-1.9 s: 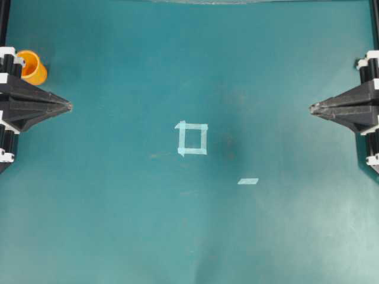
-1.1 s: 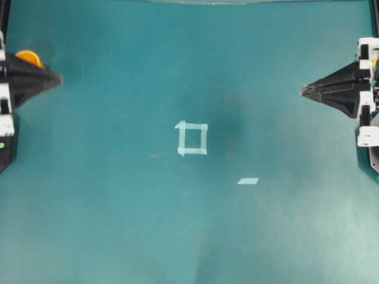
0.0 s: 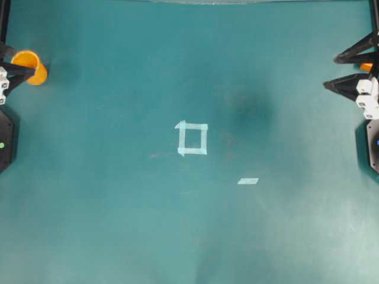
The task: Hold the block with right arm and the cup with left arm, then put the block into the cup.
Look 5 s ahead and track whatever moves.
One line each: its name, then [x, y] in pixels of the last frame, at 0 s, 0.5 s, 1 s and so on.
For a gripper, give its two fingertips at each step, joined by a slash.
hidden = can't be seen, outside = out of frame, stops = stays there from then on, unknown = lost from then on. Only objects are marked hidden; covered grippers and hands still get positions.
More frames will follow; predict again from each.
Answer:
orange cup: [30, 67] [30, 67] [30, 67] [30, 67] [30, 67] [30, 67] [30, 67] [30, 67] [30, 67] [36, 64] [46, 60]
robot's left gripper: [14, 46]/[36, 70] outside/[27, 60] [8, 57]/[37, 69] [15, 59]/[44, 70] [5, 50]/[36, 61] [13, 56]/[43, 66] [1, 60]/[33, 69] outside/[22, 82] [12, 80]/[43, 89] [22, 72]/[54, 81] [42, 66]/[71, 74]
robot's right gripper: [322, 90]/[338, 54] [330, 87]/[351, 54] [343, 76]/[376, 54] [331, 66]/[368, 51] [328, 65]/[365, 51] [321, 62]/[358, 48] [321, 62]/[357, 49] [319, 61]/[354, 47] [317, 60]/[353, 47] [316, 59]/[352, 46] [315, 59]/[350, 46]

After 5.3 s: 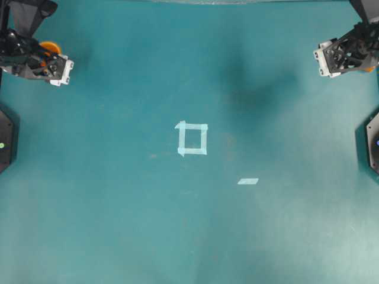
orange cup: [52, 58] [67, 56] [117, 59] [155, 72] [168, 89] [169, 91] [169, 91] [168, 93] [175, 95] [182, 97] [185, 98]
orange block: [368, 64] [368, 64] [368, 64] hidden [368, 64] [368, 64] [358, 57] [322, 36] [264, 46] [212, 77] [193, 89]
robot's left gripper: [48, 65]/[73, 72] [63, 62]/[87, 71] [114, 66]/[136, 82] [150, 73]/[170, 94] [162, 90]/[181, 114] [162, 92]/[180, 116] [162, 92]/[180, 116] [161, 94]/[179, 118] [169, 96]/[187, 120] [176, 97]/[194, 121] [178, 99]/[196, 124]
robot's right gripper: [315, 59]/[350, 45] [322, 58]/[358, 43] [346, 56]/outside [347, 63]/outside [359, 59]/outside [355, 60]/outside [360, 56]/outside [313, 23]/[332, 26] [265, 49]/[278, 39] [206, 92]/[215, 73] [188, 97]/[197, 77]

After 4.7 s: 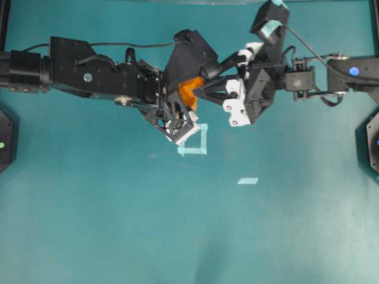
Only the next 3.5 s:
orange cup: [183, 98] [186, 99] [190, 100] stops
orange block: [192, 88] [193, 89] [194, 91] [195, 93] [195, 97] [195, 99] stops
robot's left gripper: [177, 98]/[194, 122] [182, 99]/[200, 124] [185, 99]/[203, 124] stops
robot's right gripper: [193, 97]/[201, 77] [188, 99]/[198, 79] [191, 111]/[200, 88] [191, 114]/[203, 85] [190, 110]/[204, 80] [190, 100]/[205, 71] [191, 93]/[206, 64] [191, 92]/[206, 64]

